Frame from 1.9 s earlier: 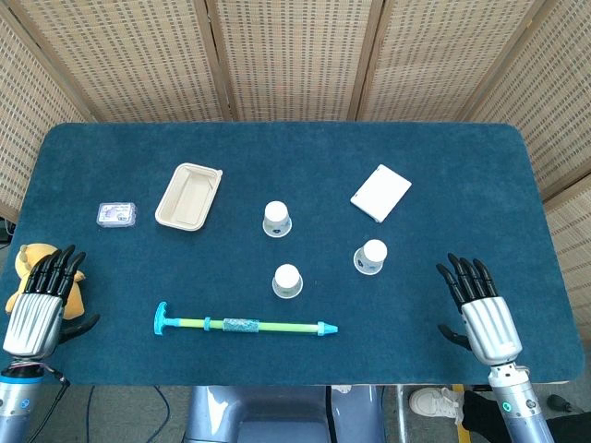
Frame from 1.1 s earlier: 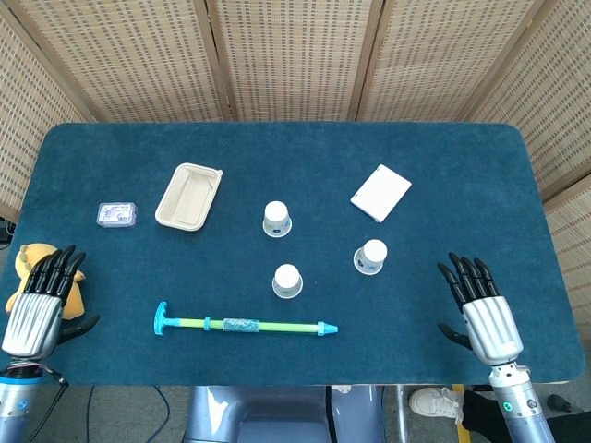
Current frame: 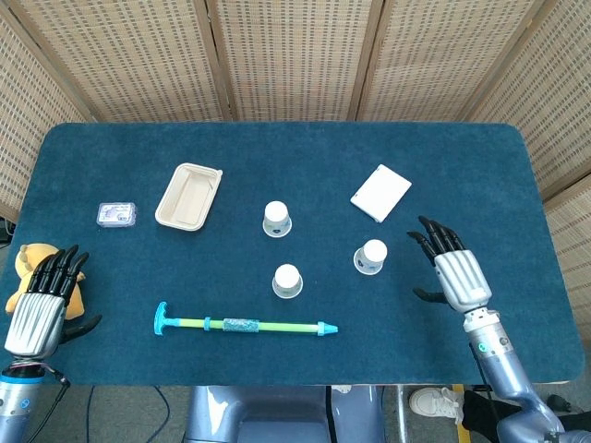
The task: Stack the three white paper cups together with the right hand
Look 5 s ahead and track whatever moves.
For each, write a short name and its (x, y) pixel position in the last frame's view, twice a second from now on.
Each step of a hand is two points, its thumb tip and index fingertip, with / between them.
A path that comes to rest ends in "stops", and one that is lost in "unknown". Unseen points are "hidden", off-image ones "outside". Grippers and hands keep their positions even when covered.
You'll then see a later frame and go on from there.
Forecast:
white paper cup: (370, 258) (370, 258) (370, 258) (370, 259) (357, 245) (313, 228) (291, 217) (282, 213) (278, 216) stops
right robot hand: (415, 290)/(408, 233) (396, 274)/(386, 224) (390, 275)/(382, 234) (383, 270)/(378, 239) (369, 257)/(365, 227) (325, 238)/(321, 210) (303, 228)/(298, 199) (294, 222)/(288, 191) (296, 222)/(285, 174) (313, 235)/(301, 185) (344, 276)/(331, 228)

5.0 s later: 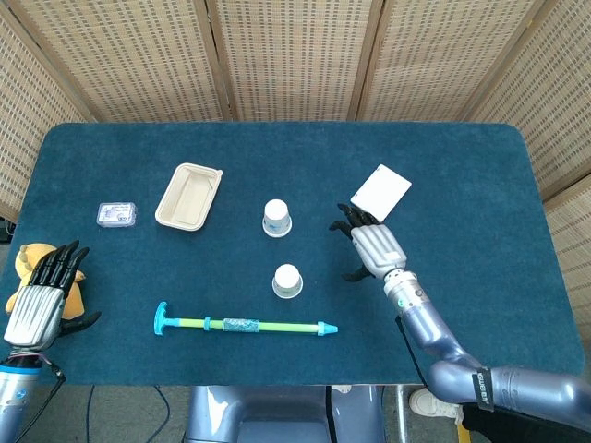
white paper cup: (287, 281) (287, 281) (287, 281) (287, 281) (286, 282) (283, 263) (278, 237) (272, 221) (268, 209) (271, 209) (276, 214)
left robot hand: (100, 313)/(88, 248) (102, 318)/(93, 254) (105, 319)/(96, 255) (108, 321)/(100, 256) (110, 322)/(103, 258) (109, 322)/(102, 258) (107, 320)/(99, 255) (106, 317)/(99, 252) (108, 317)/(103, 253) stops
right robot hand: (344, 276)/(331, 228) (321, 298)/(307, 253) (307, 300)/(295, 258) (294, 297)/(282, 259) (294, 292)/(282, 264) (293, 274)/(281, 246) (287, 251)/(277, 220) (281, 233)/(271, 203) (276, 223)/(267, 186) (285, 222)/(274, 173) (311, 232)/(301, 180)

